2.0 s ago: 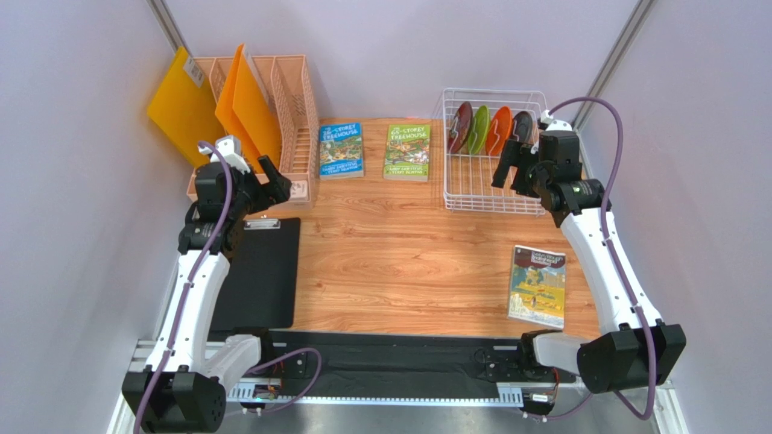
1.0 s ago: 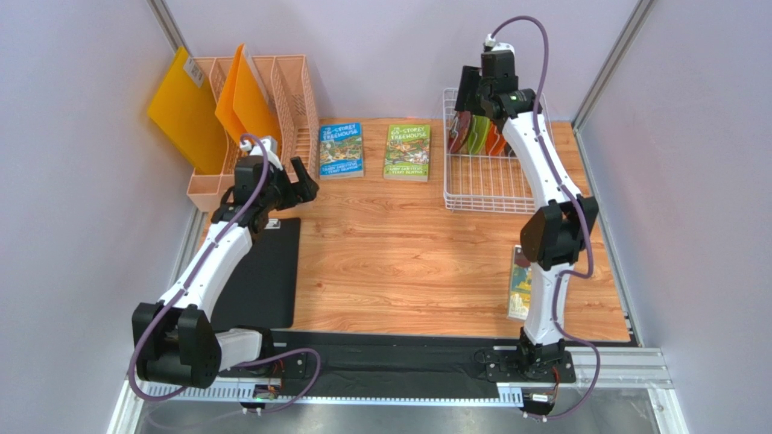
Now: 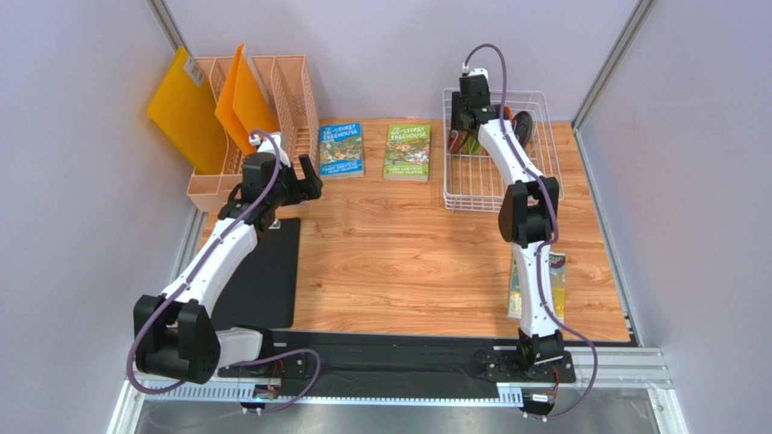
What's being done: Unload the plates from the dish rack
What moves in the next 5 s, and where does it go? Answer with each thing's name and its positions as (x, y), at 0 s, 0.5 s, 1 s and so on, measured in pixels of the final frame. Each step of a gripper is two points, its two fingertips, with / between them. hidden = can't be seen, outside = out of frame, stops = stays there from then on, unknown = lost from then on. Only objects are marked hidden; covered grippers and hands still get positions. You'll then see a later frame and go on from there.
dark red floral plate: (461, 128) (462, 128) hidden hidden (438, 197) (424, 212) (412, 221) (409, 222) (406, 231) (380, 253) (374, 253)
robot's left gripper: (290, 188)/(321, 183) (292, 190)/(322, 185) (287, 191)/(318, 186) (290, 189)/(321, 184) (325, 186)/(348, 183) (363, 217)/(380, 214) (379, 220)/(391, 217) (389, 215)/(389, 215) (385, 223)/(385, 223) (357, 249)/(357, 249) (352, 244)/(352, 244)
robot's right gripper: (461, 124)/(478, 124) (472, 122)/(473, 122) (466, 121)/(467, 121) (484, 103)/(485, 103) (476, 150)/(478, 150) (441, 210)/(442, 210) (428, 216)/(429, 216) (426, 216)/(427, 216) (417, 217)/(434, 221) (438, 199)/(460, 203) (456, 187)/(479, 193)

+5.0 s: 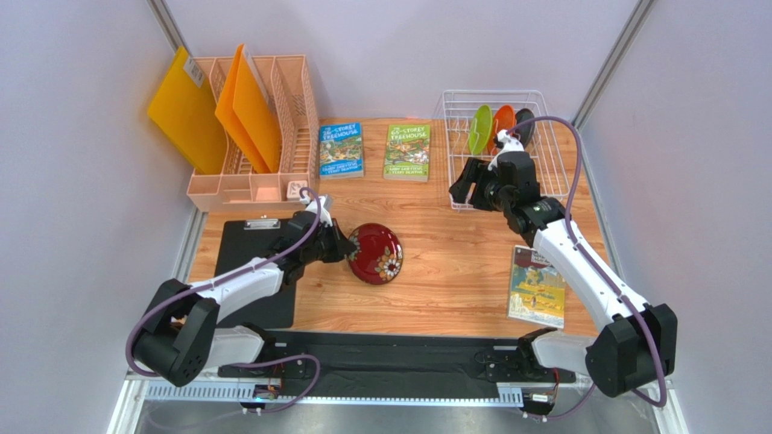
lime green plate: (480, 129) (480, 129) (480, 129) (480, 129) (480, 129) (480, 129) (480, 129) (480, 129) hidden (478, 115) (442, 189)
robot's left gripper: (353, 246)/(353, 246) (350, 232)/(351, 232) (344, 233)/(350, 232) (337, 243)/(346, 242) (322, 226)/(353, 225) (342, 211)/(369, 218) (343, 207)/(369, 216) (339, 208)/(367, 217) (322, 205)/(353, 209) (330, 209)/(359, 213) (367, 223)/(387, 225)
robot's right gripper: (452, 189)/(476, 194) (466, 183)/(490, 190) (468, 183)/(492, 190) (472, 183)/(496, 190) (483, 141)/(512, 148) (477, 123)/(501, 125) (483, 123)/(496, 123) (494, 125)/(494, 125) (491, 118)/(492, 118) (497, 121)/(498, 121) (452, 214)/(452, 214)

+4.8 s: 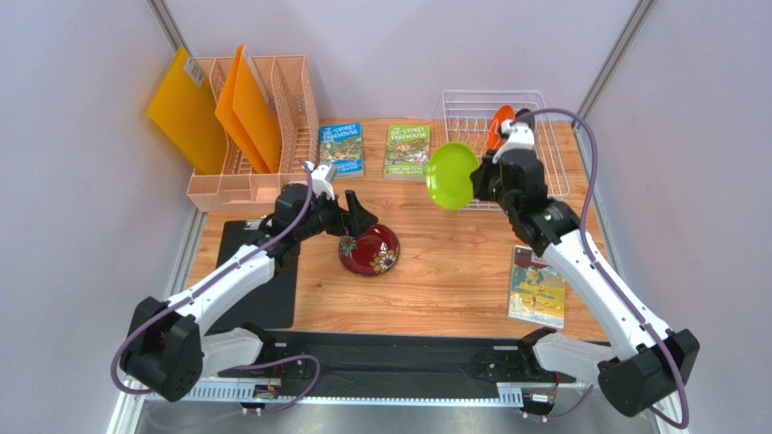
lime green plate: (454, 176) (423, 209) (405, 228) (381, 230) (370, 235) (368, 242) stops
robot's left gripper: (352, 215)/(377, 218) (376, 222)/(392, 222) (388, 218)/(388, 218) (366, 223)/(366, 223) (344, 240)/(344, 240) (346, 240)/(351, 239) (341, 247)/(354, 245) (322, 239)/(344, 236) (340, 227)/(361, 228) stops
robot's right gripper: (474, 176)/(474, 176) (439, 218)/(440, 219) (426, 222)/(427, 222) (426, 213)/(446, 217) (451, 196)/(476, 200) (459, 194)/(487, 198) (483, 177)/(514, 185) (509, 120)/(537, 133) (502, 115)/(521, 120) (506, 126)/(523, 129) (512, 133)/(514, 133)

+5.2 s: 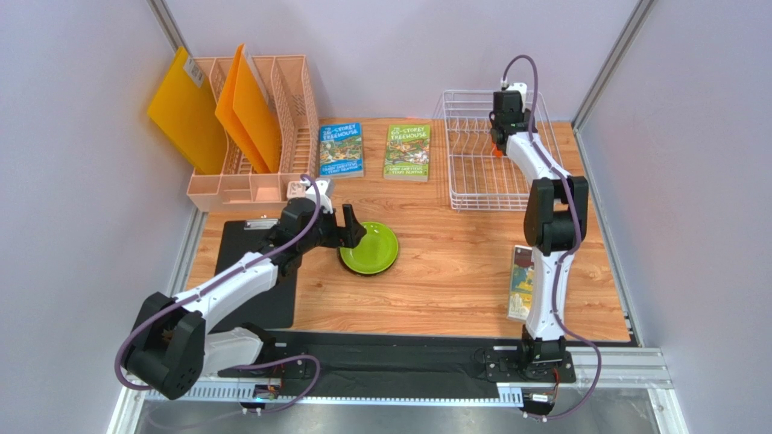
orange plate: (501, 129) (505, 98) (462, 167) (435, 222) (423, 229) (417, 234) (383, 226) (369, 237) (370, 247) stops
robot's left gripper: (337, 227)/(365, 230) (336, 222)/(364, 226) (367, 221)/(387, 227) (386, 226)/(402, 227) (400, 223)/(407, 223) (401, 229)/(401, 229) (358, 223)/(358, 223) (349, 235)/(349, 235) (338, 247)/(352, 246) (332, 245)/(352, 244) (359, 223)/(383, 234)
robot's right gripper: (512, 136)/(513, 136) (521, 110)/(523, 110) (471, 190)/(473, 191) (451, 230)/(453, 230) (439, 237)/(441, 237) (426, 239)/(440, 243) (444, 227)/(464, 230) (460, 224)/(483, 227) (491, 188)/(521, 196) (513, 145)/(542, 156) (514, 127)/(536, 133)

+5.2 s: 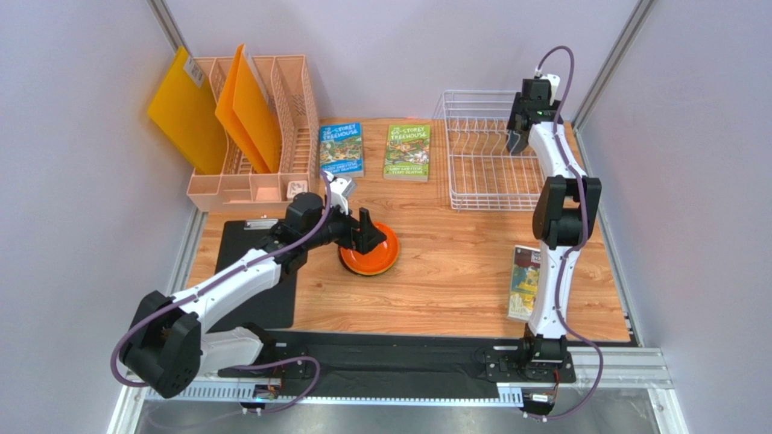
dark grey-blue plate: (520, 131) (520, 131) (517, 128) (520, 122) (510, 137) (468, 178) (416, 223) (403, 229) (395, 234) (373, 251) (370, 247)
robot's left gripper: (362, 225)/(385, 236) (363, 228)/(387, 239) (362, 228)/(386, 237) (355, 226)/(381, 234) (357, 226)/(382, 233) (364, 226)/(387, 230) (380, 224)/(398, 228) (394, 218)/(394, 218) (385, 222)/(386, 222) (358, 245)/(360, 245) (355, 239)/(357, 239)
robot's right gripper: (522, 126)/(545, 131) (528, 133)/(538, 136) (529, 133)/(532, 134) (540, 119)/(543, 120) (530, 124)/(534, 125) (467, 203)/(470, 203) (429, 229)/(431, 230) (413, 228)/(415, 229) (407, 231)/(412, 232) (423, 221)/(439, 224) (426, 222)/(442, 225)

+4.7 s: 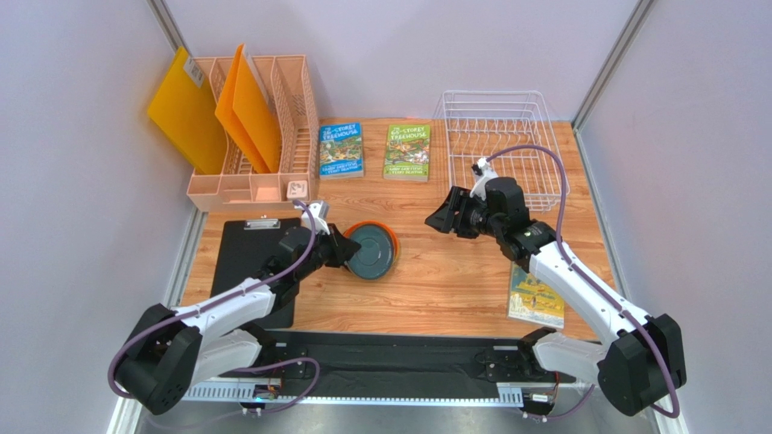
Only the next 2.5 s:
robot's left gripper: (356, 243)/(358, 244) (355, 237)/(356, 237) (354, 235)/(362, 234) (335, 240)/(356, 237) (308, 220)/(336, 219) (277, 229)/(308, 227)
robot's right gripper: (426, 221)/(442, 224) (427, 225)/(443, 228) (426, 226)/(443, 229) (432, 228)/(449, 230) (484, 219)/(518, 228) (523, 239)/(558, 257)

